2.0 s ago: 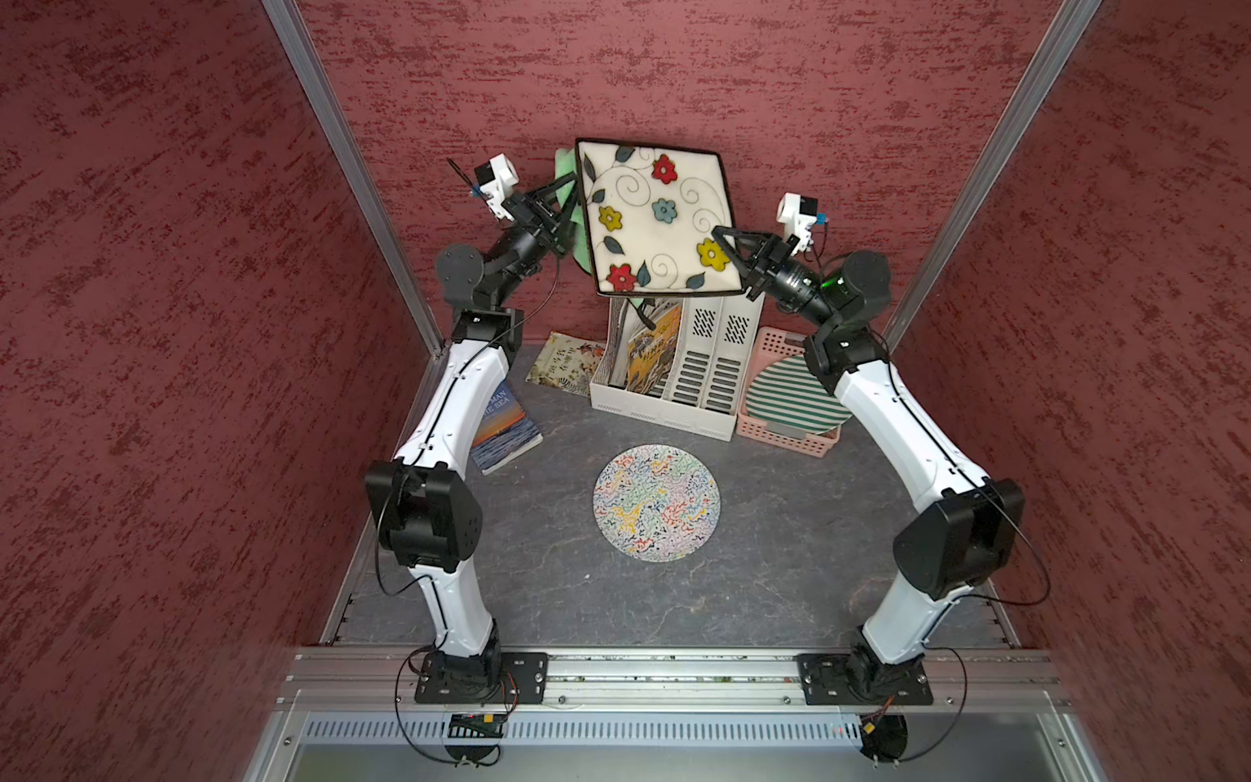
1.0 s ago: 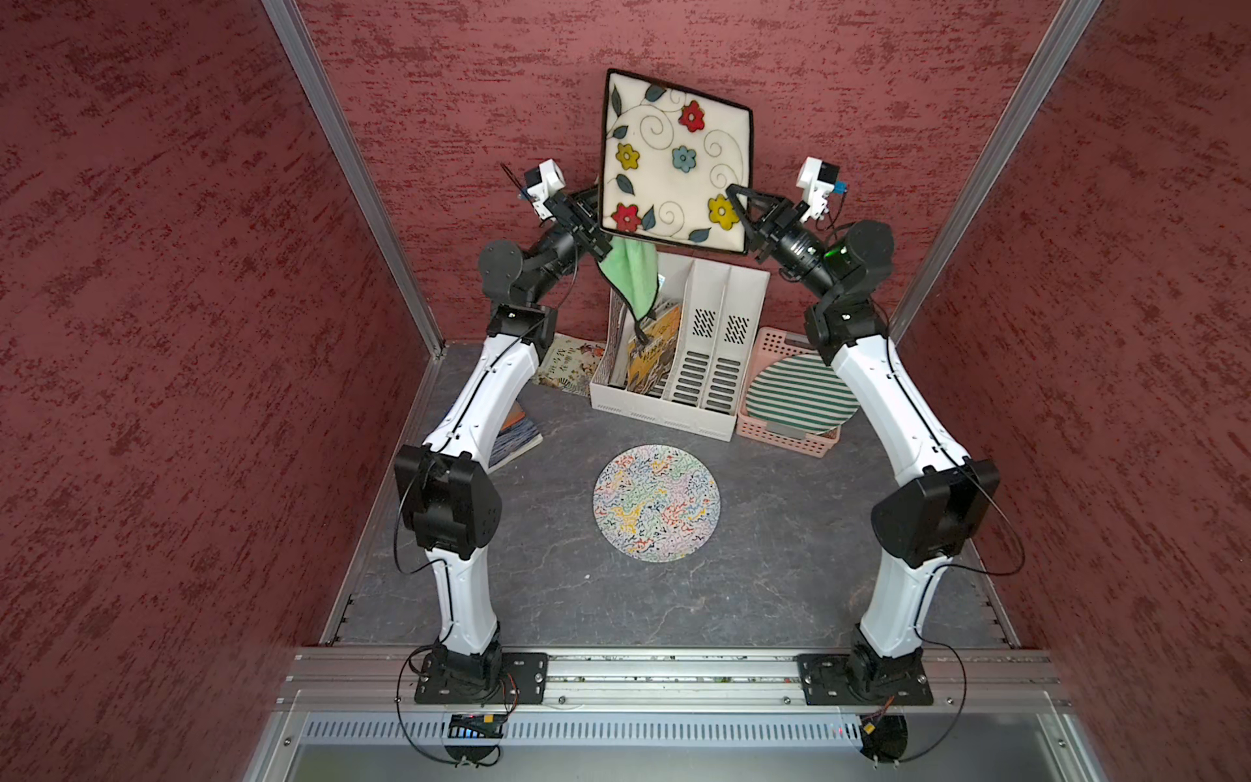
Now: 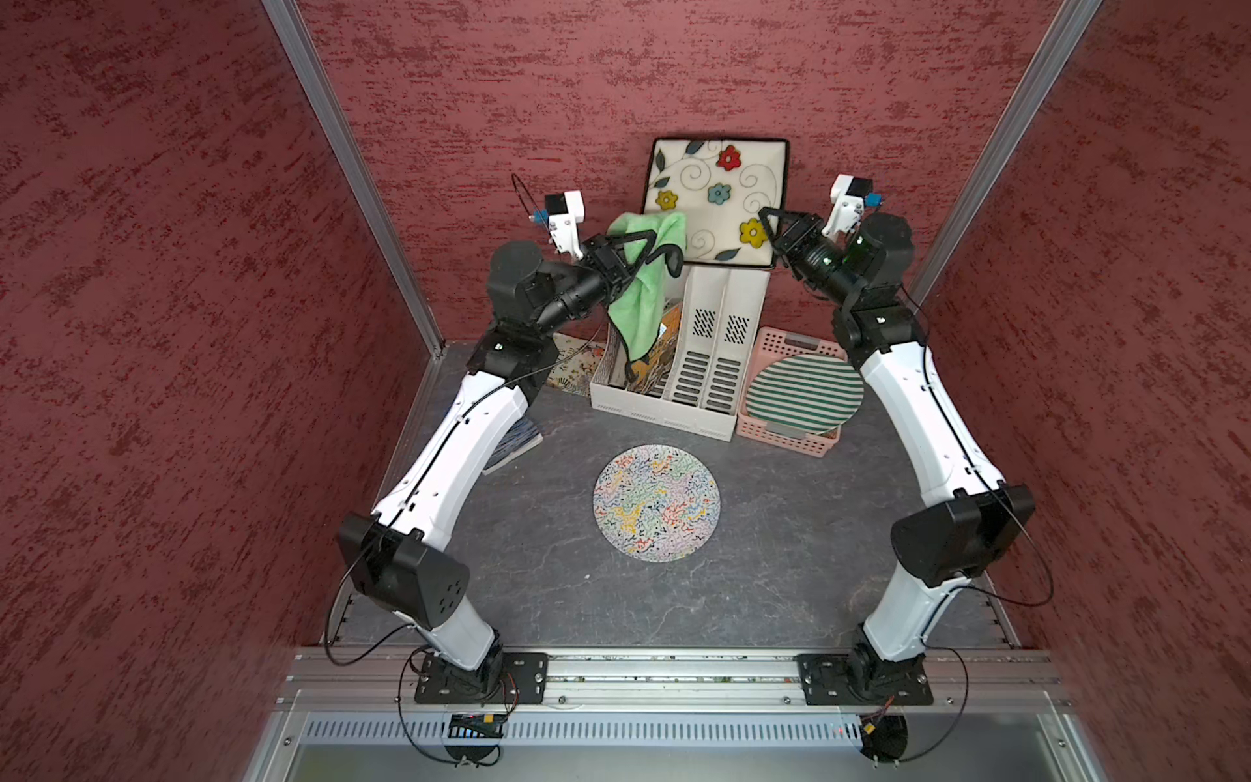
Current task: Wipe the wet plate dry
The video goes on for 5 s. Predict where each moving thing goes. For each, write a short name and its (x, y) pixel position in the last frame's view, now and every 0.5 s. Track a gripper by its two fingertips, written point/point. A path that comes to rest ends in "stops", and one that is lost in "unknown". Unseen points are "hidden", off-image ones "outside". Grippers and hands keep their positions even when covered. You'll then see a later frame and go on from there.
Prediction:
square floral plate: (711, 201) (667, 252) (646, 291) (670, 269) (682, 218) (625, 225) (696, 329) (667, 475) (663, 494) (663, 504) (663, 504)
green cloth: (645, 280) (655, 311) (624, 277) (607, 291) (580, 271) (616, 288) (545, 339) (549, 379) stops
robot's left gripper: (655, 238)/(656, 236) (658, 283)/(661, 283) (620, 262)/(623, 261) (675, 300)/(676, 300) (559, 231)/(559, 229) (613, 221)/(612, 219) (557, 310)/(558, 309) (544, 348)/(545, 347) (541, 353)/(543, 352) (544, 352)/(546, 351) (551, 344)/(553, 343)
robot's right gripper: (761, 210)/(762, 213) (711, 253)/(713, 255) (693, 289)/(695, 290) (718, 267)/(719, 270) (748, 225)/(748, 228) (678, 243)/(677, 246) (746, 323)/(747, 326) (695, 457)/(698, 458) (692, 474)/(694, 474) (697, 473)/(718, 472) (844, 356)/(871, 379)

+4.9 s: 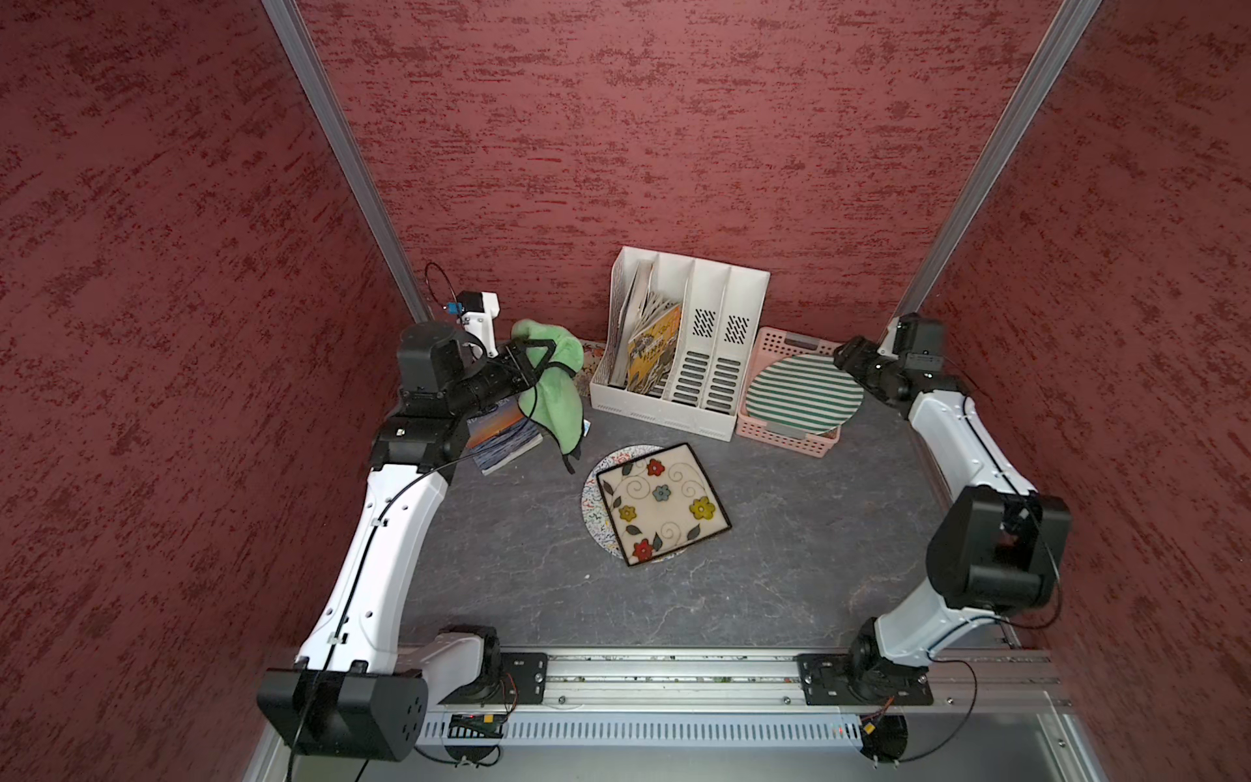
green cloth: (549, 381) (553, 378) (556, 375) (571, 368) (629, 352) (681, 332) (649, 328) (624, 303) (596, 305) (575, 299) (569, 280)
green striped round plate: (803, 395) (804, 390) (806, 381) (796, 361) (727, 321) (662, 289) (648, 285) (629, 330) (631, 317) (666, 261) (695, 196)
robot's left gripper: (551, 345)/(553, 345) (550, 347)/(552, 346) (556, 347)/(557, 346) (557, 328)/(558, 327) (631, 284)/(633, 283) (716, 315)/(718, 315) (688, 303)/(690, 303) (634, 271)/(636, 270) (646, 301)/(648, 300) (667, 274)/(668, 274) (559, 237)/(559, 235)
robot's right gripper: (832, 352)/(858, 372) (843, 387)/(858, 402) (850, 372)/(852, 374) (867, 337)/(869, 338) (798, 282)/(798, 284) (716, 283)/(716, 285) (709, 268)/(709, 270) (682, 312)/(683, 313) (715, 270)/(715, 271) (689, 274)/(690, 276) (774, 203)/(773, 204)

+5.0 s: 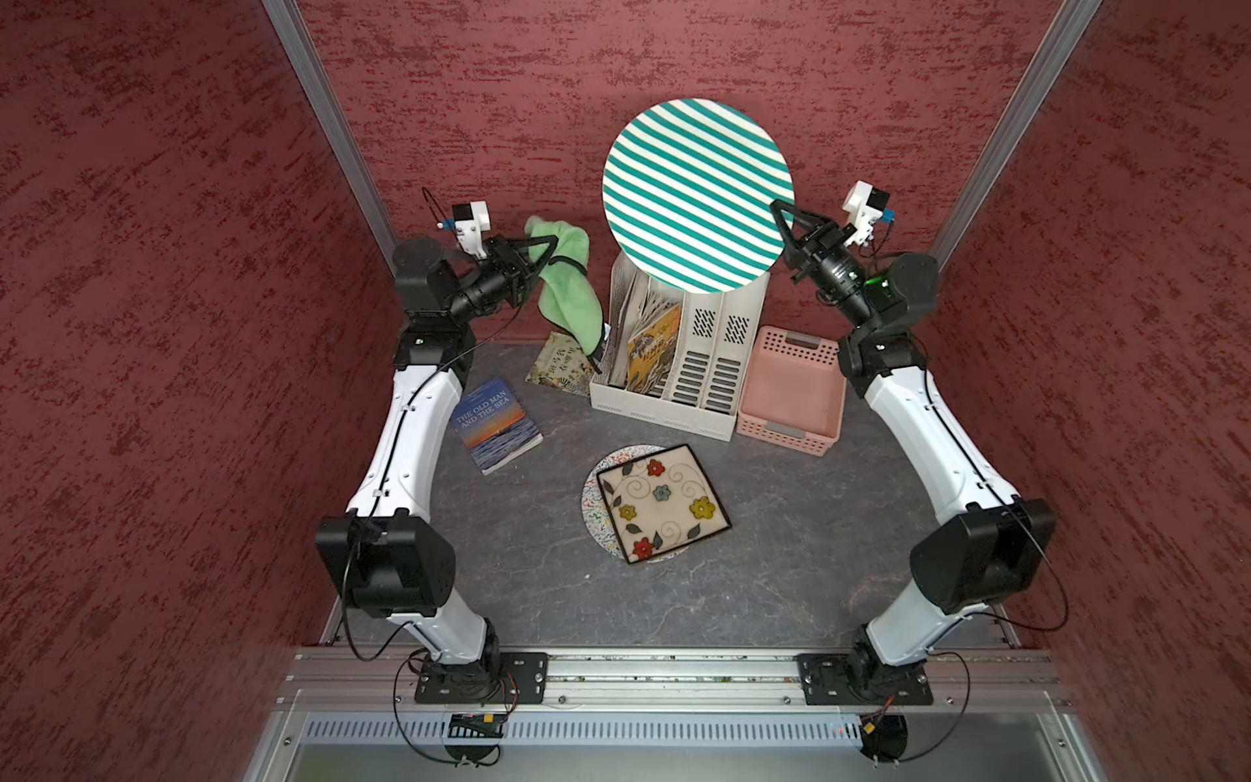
green cloth: (565, 282) (628, 263) (660, 255) (688, 258) (691, 286) (680, 313) (614, 303) (678, 312) (662, 284) (586, 287) (634, 272)
green striped round plate: (698, 195) (652, 201) (676, 179) (701, 152) (738, 172) (688, 250) (666, 308) (692, 272) (654, 295) (713, 219) (656, 203)
robot's left gripper: (558, 244)/(558, 242) (609, 162)/(607, 160) (694, 189)/(693, 187) (640, 136)/(638, 134) (708, 243)/(708, 241) (697, 269)/(700, 269) (609, 276)/(612, 275) (717, 297)/(719, 298) (691, 268)/(694, 268) (580, 252)/(581, 250) (606, 172)/(605, 171)
robot's right gripper: (775, 204)/(774, 206) (735, 225)/(733, 226) (767, 156)/(766, 157) (748, 203)/(746, 204) (828, 172)/(827, 174) (750, 248)/(751, 250) (730, 285)/(731, 287) (748, 246)/(749, 247) (706, 272)/(707, 273) (799, 214)/(798, 216) (726, 228)/(725, 230)

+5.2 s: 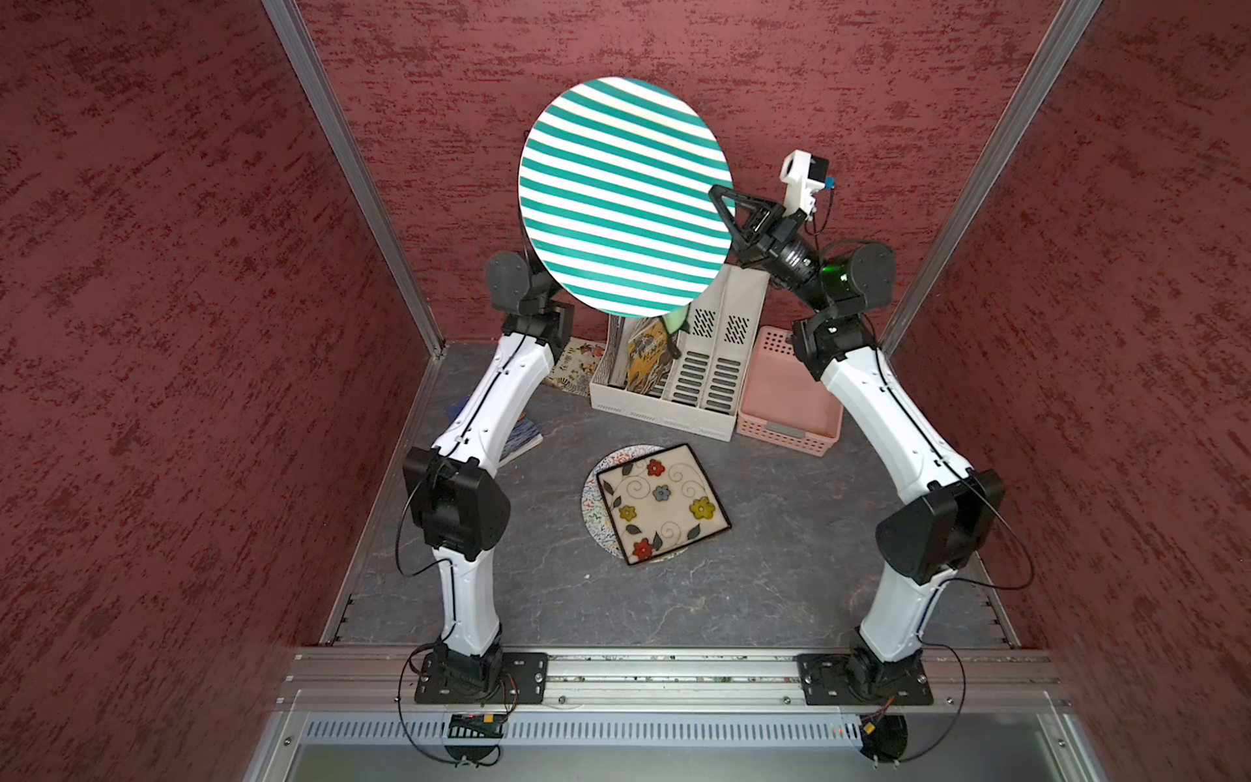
green cloth: (661, 264) (614, 244) (688, 272) (546, 242) (577, 334) (601, 387) (616, 365) (583, 383) (551, 421) (545, 435) (548, 442)
green striped round plate: (625, 197) (674, 184) (667, 145) (729, 271) (684, 393) (663, 378) (645, 357) (665, 403) (666, 469) (664, 489) (663, 504)
robot's left gripper: (659, 184)/(658, 183) (614, 175)/(612, 173) (683, 192)/(681, 191) (546, 209)/(544, 208) (597, 316)/(599, 315) (632, 372)/(634, 371) (636, 340)/(638, 339) (579, 356)/(581, 355) (554, 391)/(556, 390) (551, 398)/(554, 397) (552, 402)/(554, 401)
robot's right gripper: (718, 188)/(716, 189) (752, 190)/(751, 192) (760, 148)/(759, 150) (807, 259)/(807, 260) (723, 381)/(724, 382) (709, 347)/(710, 348) (686, 328)/(687, 328) (722, 362)/(723, 362) (703, 435)/(705, 436) (700, 449)/(701, 450) (708, 476)/(729, 482)

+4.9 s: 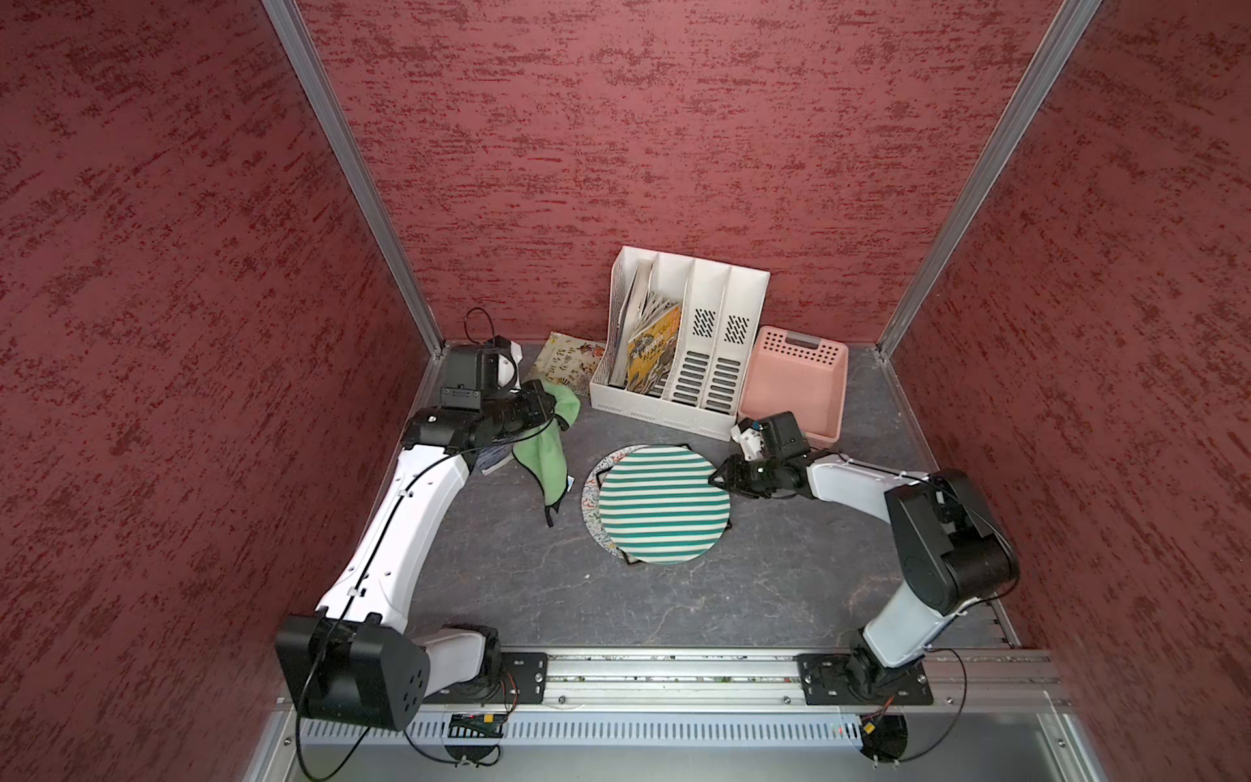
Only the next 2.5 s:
green cloth: (545, 438) (556, 455) (567, 464) stops
robot's left gripper: (552, 402)/(554, 401) (558, 410)/(572, 407) (506, 395)/(554, 380) (473, 443)/(523, 433) (477, 446)/(524, 441) (493, 433)/(537, 432)
robot's right gripper: (709, 482)/(719, 485) (729, 435)/(769, 444) (756, 422)/(800, 435) (795, 432)/(845, 440) (802, 438)/(851, 445) (809, 436)/(856, 443)

